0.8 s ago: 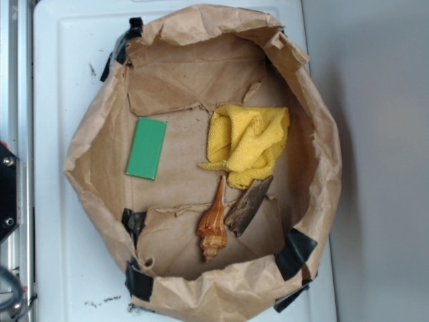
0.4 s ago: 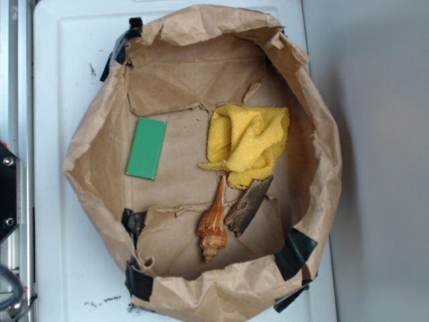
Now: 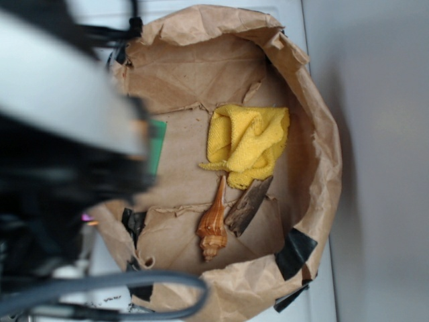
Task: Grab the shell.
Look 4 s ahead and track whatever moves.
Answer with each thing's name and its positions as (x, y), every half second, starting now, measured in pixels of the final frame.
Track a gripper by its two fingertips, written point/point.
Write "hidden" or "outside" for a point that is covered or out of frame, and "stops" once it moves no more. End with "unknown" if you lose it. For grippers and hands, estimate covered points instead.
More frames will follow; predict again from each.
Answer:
orange spiral seashell: (213, 225) (213, 225) (213, 225) (213, 225) (213, 225) hidden hidden hidden (242, 144)
brown piece of wood: (248, 206) (248, 206) (248, 206) hidden hidden hidden hidden hidden (244, 182)
black robot gripper: (74, 127)/(74, 195) (151, 127)/(151, 195) (228, 127)/(228, 195) (224, 159)/(219, 213) (220, 191)/(211, 236) (228, 208)/(205, 240) (239, 202)/(209, 217) (248, 176)/(224, 187) (256, 135)/(229, 147)

